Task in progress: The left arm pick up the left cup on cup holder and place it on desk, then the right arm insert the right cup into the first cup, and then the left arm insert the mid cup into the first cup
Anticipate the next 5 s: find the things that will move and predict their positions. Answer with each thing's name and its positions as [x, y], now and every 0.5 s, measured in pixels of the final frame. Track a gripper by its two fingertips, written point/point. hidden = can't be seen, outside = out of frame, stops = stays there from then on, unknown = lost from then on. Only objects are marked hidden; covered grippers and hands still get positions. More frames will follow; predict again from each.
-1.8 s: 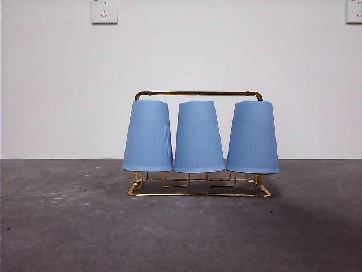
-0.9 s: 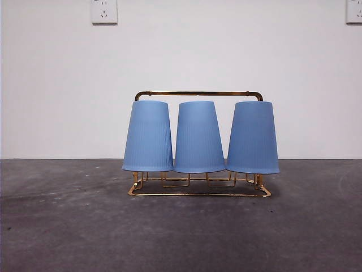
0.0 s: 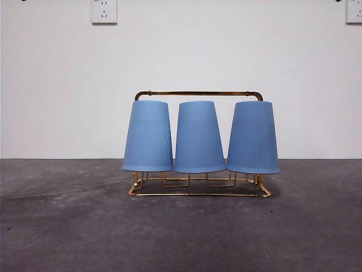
blue ribbed cup: [253, 138] [253, 138] [253, 138] [253, 138] [259, 117] [271, 32] [225, 93] [186, 150] [178, 187] stops
left gripper: [23, 1]/[27, 0] [23, 1]/[27, 0] outside outside outside outside outside outside outside [24, 49]/[66, 11] [96, 79]/[142, 60]
right gripper: [334, 0]/[338, 1] [260, 37]/[296, 56] [243, 80]/[283, 91] [232, 116]/[273, 120] [240, 104]/[278, 106] [255, 13]/[295, 19] [203, 71]/[251, 73] [160, 128]/[214, 124] [149, 146]/[206, 140] [148, 87]/[206, 96] outside

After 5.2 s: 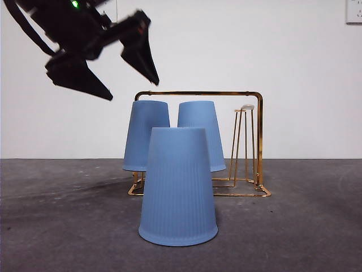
blue ribbed cup: [149, 137] [149, 137] [151, 137] [151, 130] [145, 73] [147, 23] [170, 57] [175, 107] [178, 154] [178, 165] [178, 165]
left gripper: [111, 99]/[157, 85] [127, 124]/[172, 113] [136, 124]/[167, 117] [135, 119]/[166, 111] [125, 62]/[157, 50] [119, 7]/[156, 0] [143, 43]/[183, 21] [151, 73]/[195, 52] [154, 69]/[198, 42] outside outside
right gripper: outside outside outside outside outside outside outside outside outside [191, 14]/[243, 40] [179, 50]/[226, 67]

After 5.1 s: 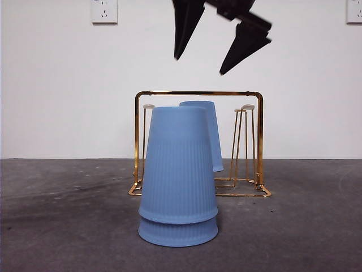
blue ribbed cup: [197, 137] [197, 137] [197, 137] [197, 138] [197, 119] [196, 66] [191, 24] [183, 2] [187, 31] [184, 76] [178, 143]
right gripper: [176, 59]/[221, 74] [173, 95]/[215, 101] [178, 113]/[215, 115] [183, 116]/[214, 116] [184, 97]/[214, 98] [183, 42]/[215, 46] outside outside [171, 0]/[217, 8] [165, 24]/[213, 42] [175, 45]/[228, 60]

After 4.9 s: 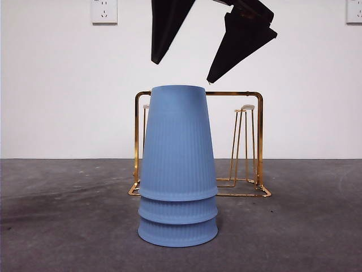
right gripper: [156, 63]/[210, 82] [225, 0]/[272, 6] [319, 3]/[327, 5] [307, 11]/[315, 16] [300, 16]/[309, 22] [300, 16]/[310, 22] [301, 16]/[310, 22] [301, 16]/[310, 22] [304, 17]/[313, 23] outside outside

